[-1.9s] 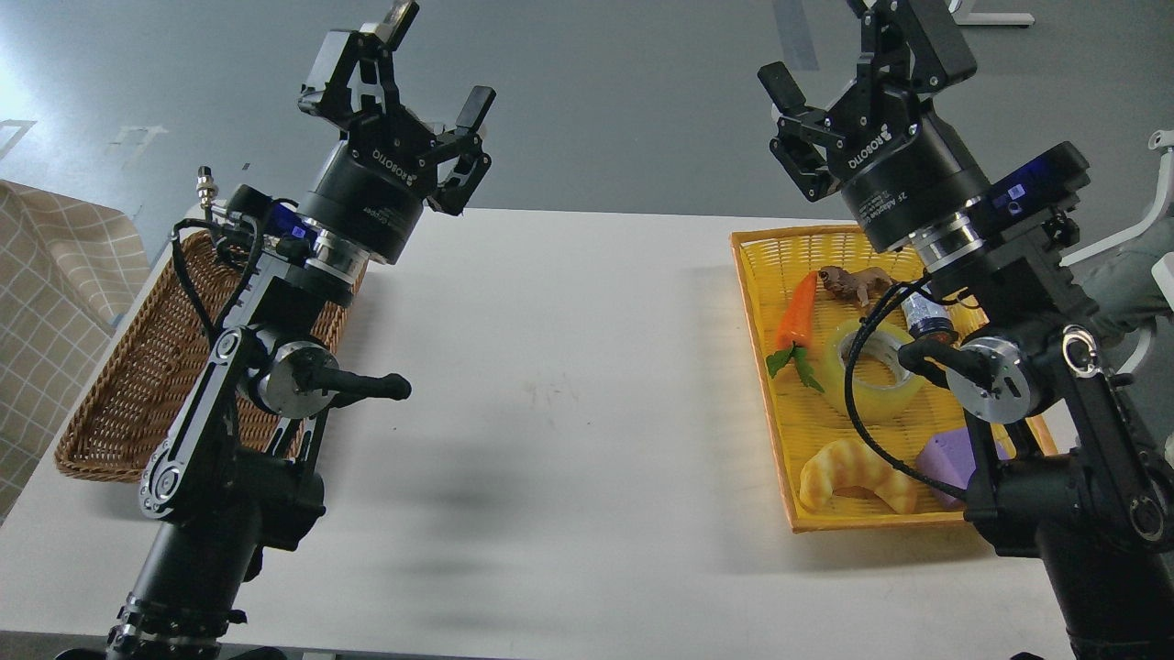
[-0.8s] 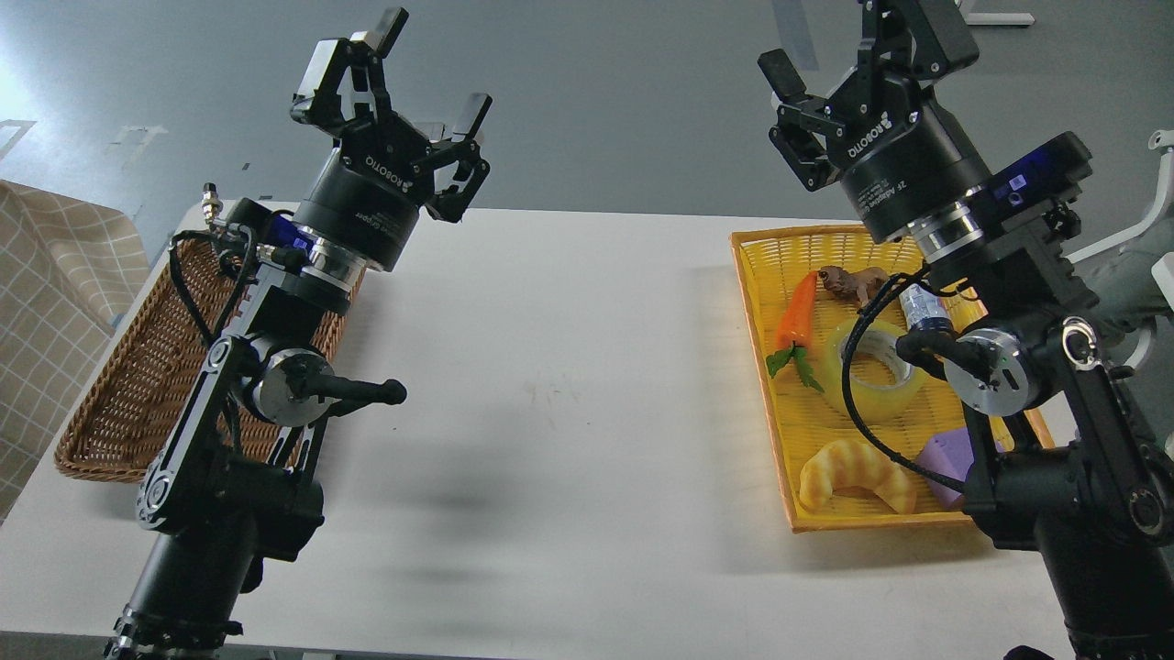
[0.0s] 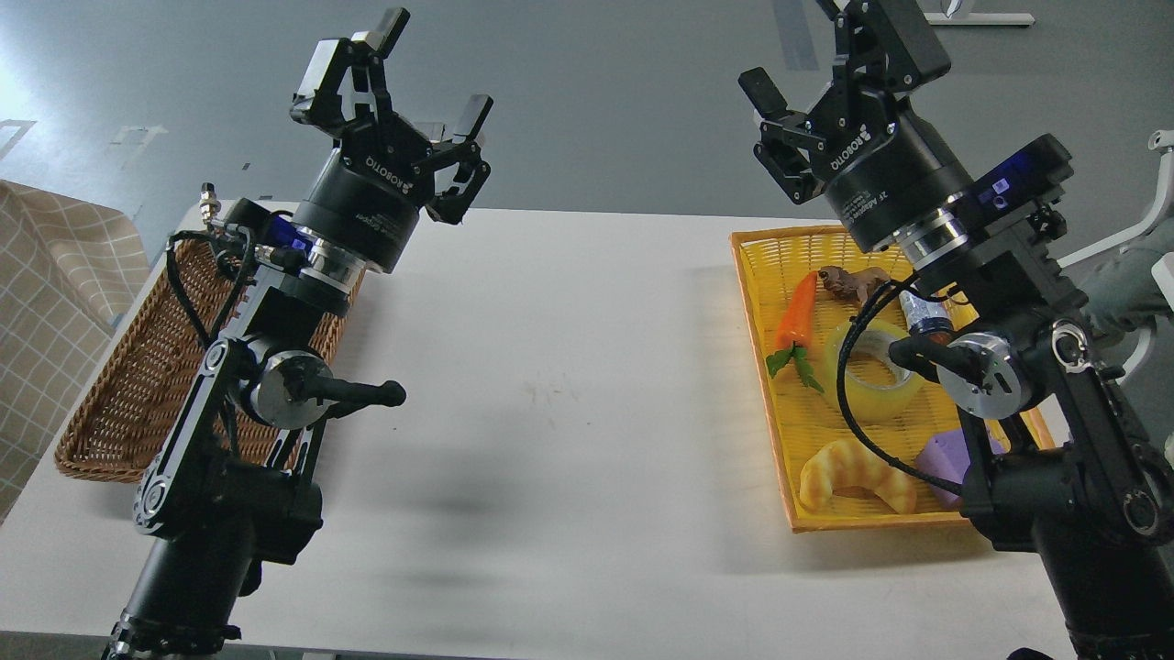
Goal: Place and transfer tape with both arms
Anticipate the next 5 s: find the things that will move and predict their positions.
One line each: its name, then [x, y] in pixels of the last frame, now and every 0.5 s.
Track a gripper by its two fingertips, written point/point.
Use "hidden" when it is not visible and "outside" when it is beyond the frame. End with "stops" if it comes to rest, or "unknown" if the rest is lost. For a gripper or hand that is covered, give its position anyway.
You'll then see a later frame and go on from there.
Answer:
robot's left gripper: [398, 13]/[477, 92] [396, 14]/[475, 93] [397, 27]/[475, 104] [395, 28]/[473, 105] [387, 26]/[468, 102] [384, 32]/[465, 107] [386, 36]/[466, 111] stops
robot's right gripper: outside/[750, 66] outside/[748, 68] [794, 57]/[798, 127] [887, 86]/[910, 138] [915, 141]/[956, 176] [962, 284]/[1037, 292] [936, 306]/[1008, 312] [895, 321]/[963, 318] [884, 343]/[950, 340] [884, 355]/[944, 352] [876, 365]/[935, 363]

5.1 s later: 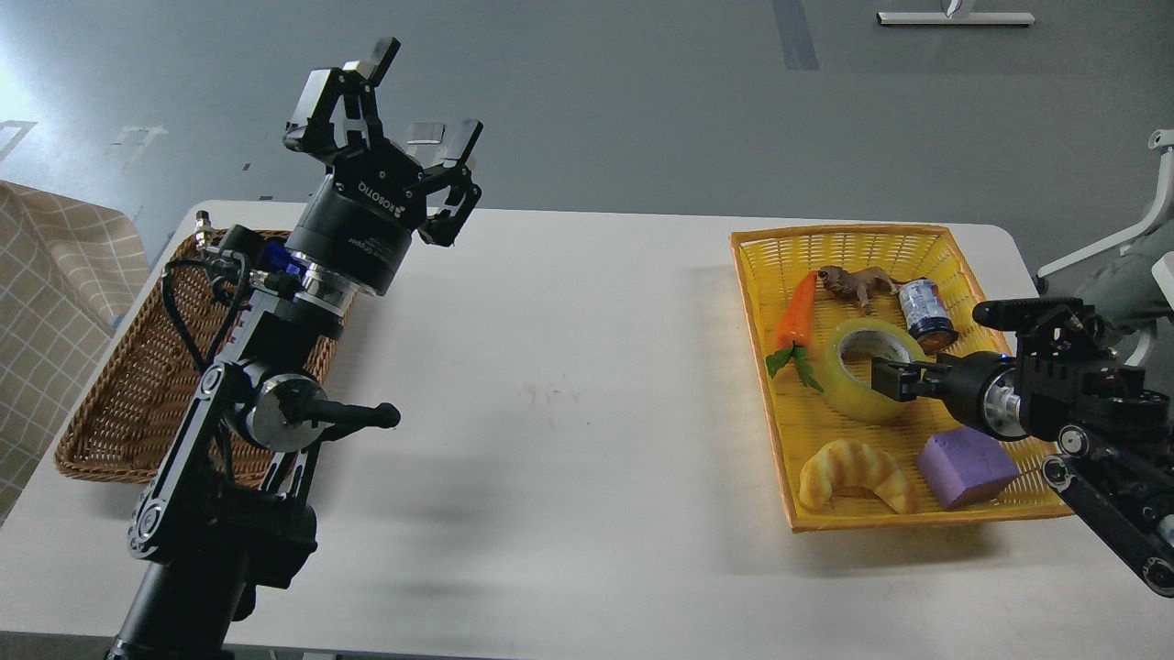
yellow tape roll: [873, 370] [873, 370] [866, 374] [873, 367] [859, 308] [766, 159] [584, 291] [568, 382] [586, 383] [598, 382] [596, 383]
robot's left gripper: [388, 43]/[467, 117] [387, 46]/[465, 120] [389, 45]/[468, 120] [390, 45]/[469, 119] [390, 35]/[469, 111] [390, 39]/[469, 114] [380, 29]/[461, 104] [372, 23]/[455, 98] [359, 19]/[445, 94] stops
robot's right gripper: [873, 366]/[929, 364] [885, 365]/[921, 364] [892, 362]/[898, 362] [903, 356]/[908, 356] [897, 285]/[900, 284] [798, 128]/[801, 127] [601, 273]/[603, 272] [585, 360]/[588, 358] [610, 361]/[613, 360] [619, 361]/[623, 358] [593, 368]/[650, 338]

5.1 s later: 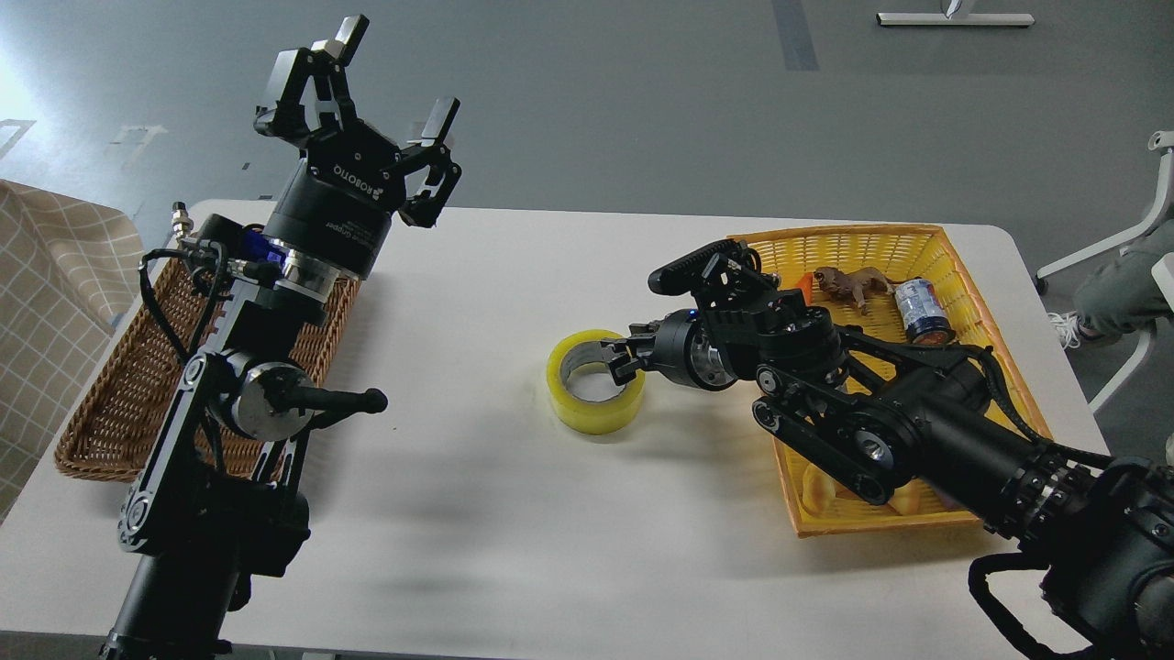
robot's left gripper: [357, 20]/[443, 95] [348, 23]/[434, 97] [351, 16]/[433, 93] [386, 2]/[466, 83] outside/[472, 68] outside/[481, 64] [521, 41]/[518, 102] [603, 171]/[540, 166] [643, 279]/[581, 258] [610, 310]/[551, 282] [609, 352]/[554, 318]
robot's right gripper: [591, 360]/[649, 331] [581, 278]/[647, 259] [592, 103]/[642, 136] outside outside/[797, 9] outside/[777, 29] outside/[781, 23] outside/[797, 17] outside outside outside/[843, 17]

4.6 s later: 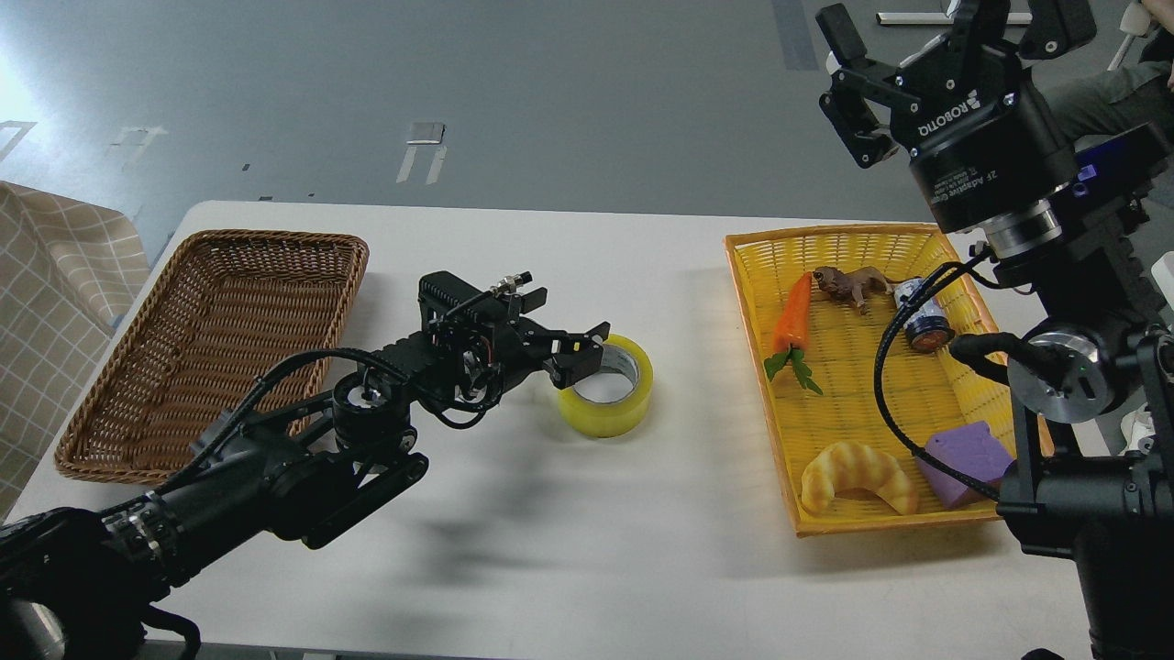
yellow tape roll: [605, 385] [605, 385] [605, 385] [605, 385] [608, 387] [611, 391] [611, 391] [615, 386] [604, 352] [542, 288] [395, 262]
robot's left gripper: [607, 329]/[549, 298] [609, 356]/[554, 322] [599, 364]/[548, 331] [613, 361]/[572, 335] [604, 362]/[580, 347] [597, 359]/[583, 350] [596, 358]/[583, 349] [601, 348]/[590, 341] [590, 322]/[579, 315] [527, 250]/[516, 241] [351, 192]/[339, 183]
robot's right gripper: outside/[834, 1] outside/[843, 26] outside/[852, 35] outside/[853, 75] [958, 1]/[856, 89] [965, 5]/[863, 92] [969, 8]/[867, 94] [969, 10]/[867, 95] [968, 10]/[866, 96] [966, 11]/[865, 96] [954, 13]/[855, 98]

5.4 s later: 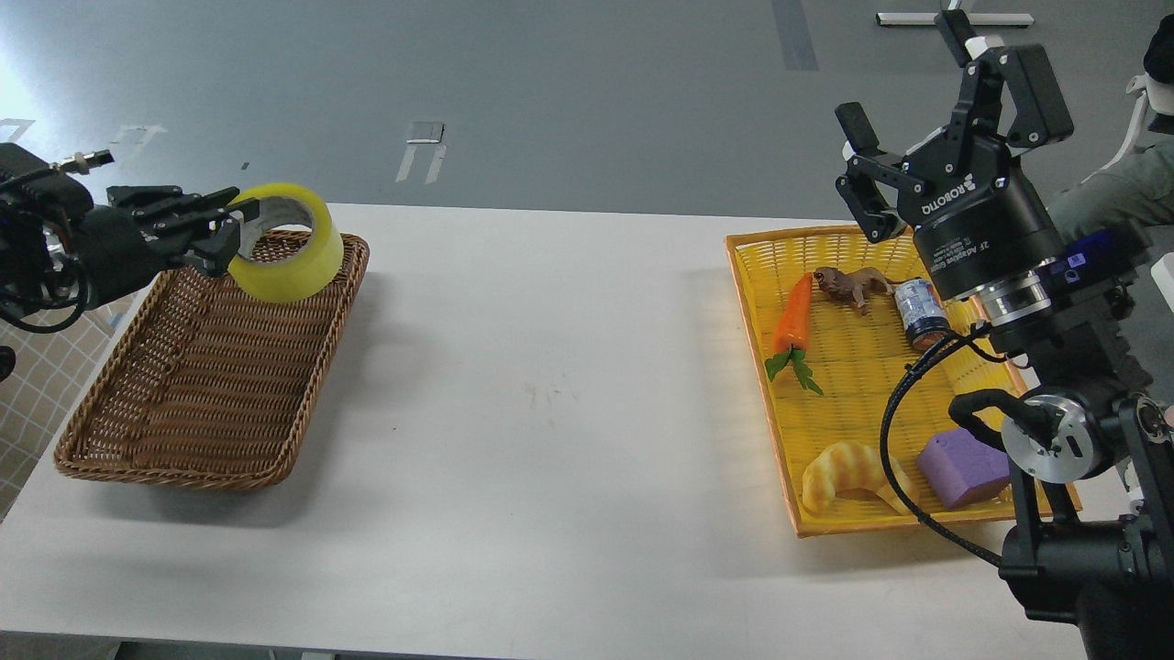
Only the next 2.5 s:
yellow tape roll: [282, 244] [220, 296] [222, 331] [226, 341] stops
robot's left gripper: [244, 210]/[231, 203] [172, 266]/[156, 261] [198, 303]/[158, 293] [204, 303]/[134, 288] [324, 117]/[268, 122] outside
robot's right gripper: [948, 15]/[851, 100] [937, 21]/[842, 107] [924, 28]/[831, 113] [922, 40]/[831, 124] [926, 40]/[837, 124] [924, 28]/[845, 114]

